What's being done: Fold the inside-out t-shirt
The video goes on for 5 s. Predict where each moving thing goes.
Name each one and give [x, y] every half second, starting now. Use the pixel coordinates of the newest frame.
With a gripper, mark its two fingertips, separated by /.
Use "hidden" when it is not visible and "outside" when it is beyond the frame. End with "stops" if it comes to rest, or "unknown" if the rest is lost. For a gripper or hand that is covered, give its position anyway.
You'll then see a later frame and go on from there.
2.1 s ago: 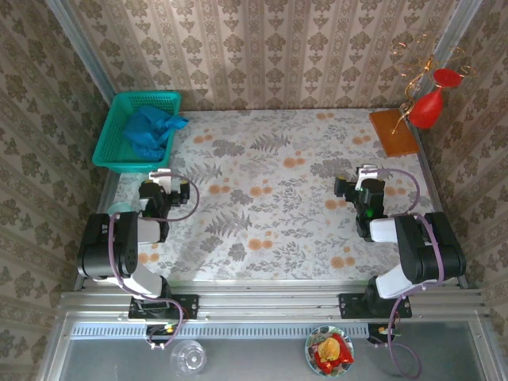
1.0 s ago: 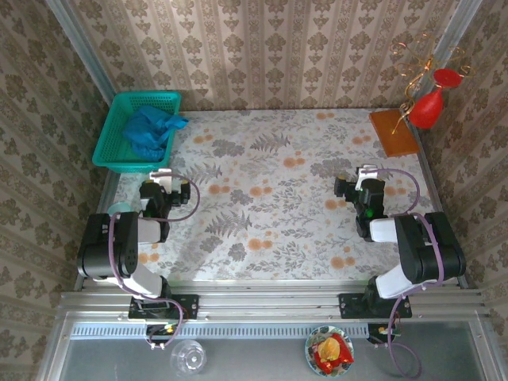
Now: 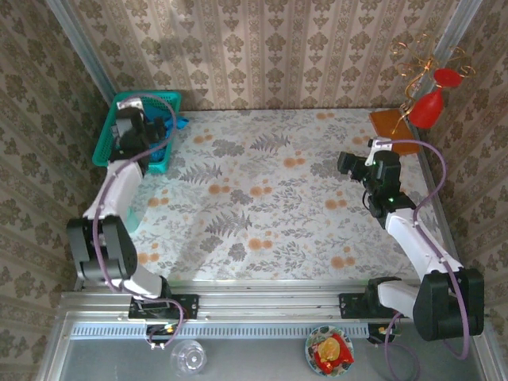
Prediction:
blue t-shirt: [150, 132] [151, 132] [151, 134] [175, 102] [224, 135] [256, 179] [273, 191] [273, 190] [277, 168] [287, 162] [292, 209]
robot's left gripper: [125, 127]/[154, 122] [129, 142]/[150, 134] [144, 135]/[144, 135] [146, 66]/[147, 66] [220, 119]/[220, 119] [256, 159]/[268, 163] [248, 187]/[260, 190] [257, 202]/[266, 205] [248, 189]/[248, 189] [190, 123]/[191, 123] [208, 187]/[220, 189]
robot's right gripper: [346, 154]/[374, 158] [338, 161]/[364, 165] [336, 162]/[361, 166] [344, 150]/[371, 154] [347, 156]/[375, 160] [332, 166]/[355, 170] [303, 192]/[320, 194] [300, 203]/[301, 203] [302, 126]/[303, 127] [365, 108]/[366, 108] [350, 174]/[366, 179]

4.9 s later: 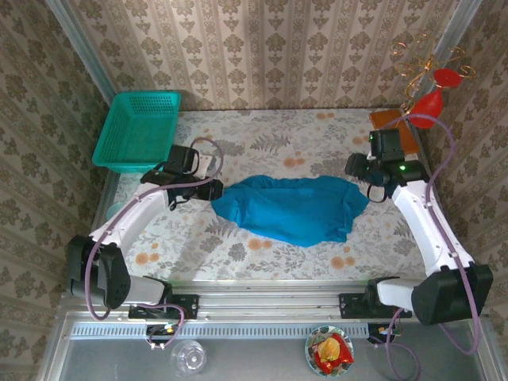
blue t-shirt: [292, 209] [291, 209] [292, 206] [276, 180] [262, 159] [260, 158] [258, 156] [258, 156] [263, 159] [263, 159] [258, 160]
robot's left gripper: [209, 188]/[220, 189] [215, 193]/[230, 195] [228, 187]/[228, 187] [226, 94]/[227, 94] [230, 129]/[243, 132] [254, 184]/[265, 190] [266, 186]/[280, 192] [267, 186]/[267, 187] [242, 169]/[242, 169] [239, 162]/[240, 162] [224, 159]/[224, 159]
robot's right gripper: [352, 165]/[368, 170] [342, 197]/[360, 202] [352, 204]/[353, 204] [321, 183]/[321, 183] [282, 170]/[282, 170] [268, 156]/[269, 156] [261, 152]/[262, 152] [270, 146]/[270, 146] [297, 157]/[303, 160] [288, 199]/[303, 195] [290, 205]/[304, 200]

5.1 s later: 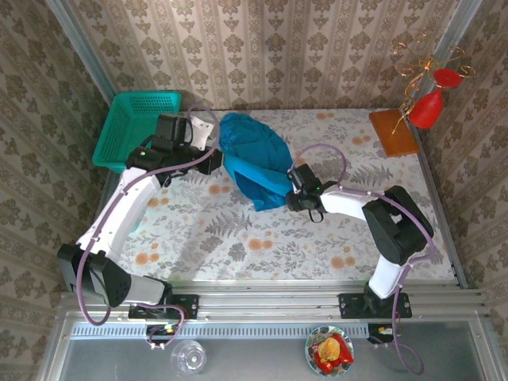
blue t-shirt: [257, 160] [259, 144] [268, 91] [262, 90] [256, 88] [272, 159] stops
robot's left gripper: [222, 157]/[222, 158] [196, 108]/[196, 108] [159, 51]/[160, 51] [180, 52]/[180, 52] [178, 42]/[178, 42] [222, 162]/[222, 162] [223, 165]/[223, 165] [218, 163]/[219, 163] [214, 163]/[214, 163] [213, 158]/[213, 158] [211, 163]/[212, 163]
robot's right gripper: [292, 200]/[301, 198] [312, 111]/[313, 111] [364, 41]/[365, 41] [333, 59]/[334, 59] [337, 91]/[338, 91] [303, 196]/[315, 195] [249, 199]/[262, 186] [249, 196]/[265, 184] [268, 186]/[279, 180] [260, 201]/[276, 189] [283, 178]/[283, 177]

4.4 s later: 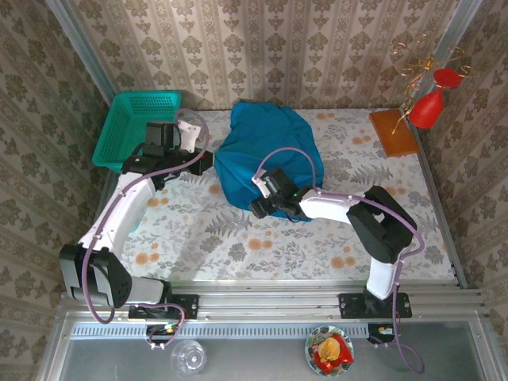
blue t-shirt: [270, 161] [269, 162] [268, 162] [270, 163] [272, 163] [274, 163] [276, 161] [278, 158] [278, 152] [276, 158] [264, 177]
robot's left gripper: [213, 158]/[214, 158] [211, 160]/[211, 160] [228, 178]/[240, 185] [252, 179]/[264, 190] [253, 175]/[253, 176] [260, 153]/[260, 154] [261, 156]/[262, 156] [278, 163]/[279, 163] [285, 166]/[286, 167] [255, 150]/[256, 150] [228, 147]/[228, 147]
robot's right gripper: [255, 205]/[272, 191] [282, 179]/[283, 179] [280, 170]/[280, 170] [274, 165]/[275, 165] [295, 157]/[296, 157] [283, 195]/[285, 195] [261, 204]/[261, 204] [259, 155]/[263, 155] [252, 152]/[270, 153] [271, 169]/[272, 169] [264, 182]/[265, 182]

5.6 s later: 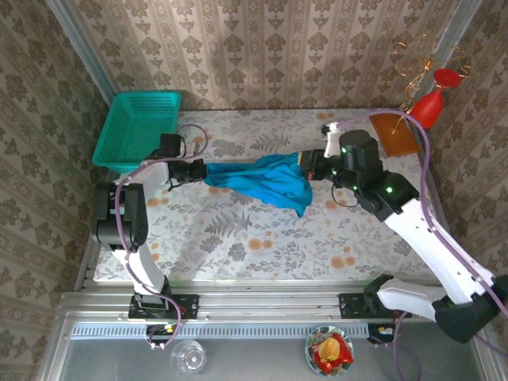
blue t-shirt: [269, 179] [264, 192] [265, 201] [267, 209] [267, 204] [262, 194] [250, 202] [246, 206] [250, 200] [273, 180] [285, 192]
robot's left gripper: [206, 174]/[206, 174] [193, 167]/[194, 166] [223, 157]/[235, 160] [281, 186]/[288, 199] [284, 195]/[284, 196] [226, 153]/[226, 153] [205, 185]/[206, 185] [209, 190]/[210, 190] [201, 156]/[202, 156] [188, 149]/[190, 150] [222, 184]/[229, 186]
robot's right gripper: [301, 155]/[301, 155] [330, 186]/[331, 186] [311, 196]/[328, 200] [307, 217]/[324, 222] [314, 225]/[315, 225] [315, 173]/[315, 173] [317, 188]/[330, 190] [263, 205]/[279, 205] [256, 174]/[257, 174] [335, 146]/[336, 147] [321, 186]/[334, 188]

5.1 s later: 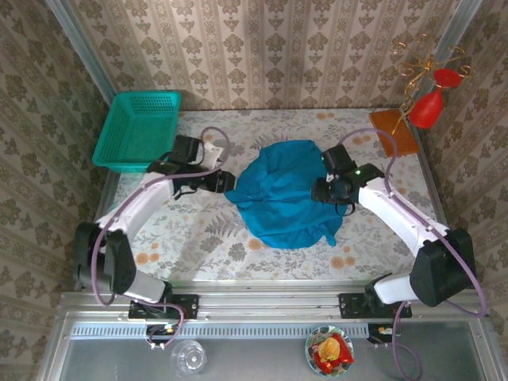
blue t-shirt: [287, 196] [288, 196] [284, 194] [275, 191] stops
robot's left gripper: [228, 181]/[235, 183] [258, 184]/[267, 189] [254, 189]/[254, 189] [206, 187]/[206, 187] [207, 199]/[218, 200] [211, 210]/[221, 213] [211, 205]/[217, 206] [206, 203]/[210, 204] [208, 204]/[216, 204] [212, 205]/[213, 205] [208, 178]/[209, 178]
robot's right gripper: [317, 195]/[331, 196] [318, 228]/[334, 230] [329, 225]/[330, 225] [353, 188]/[354, 189] [349, 191]/[350, 192] [327, 194]/[339, 197] [257, 206]/[273, 209] [272, 195]/[273, 195] [273, 188]/[279, 190] [273, 197]/[284, 201] [296, 172]/[296, 172]

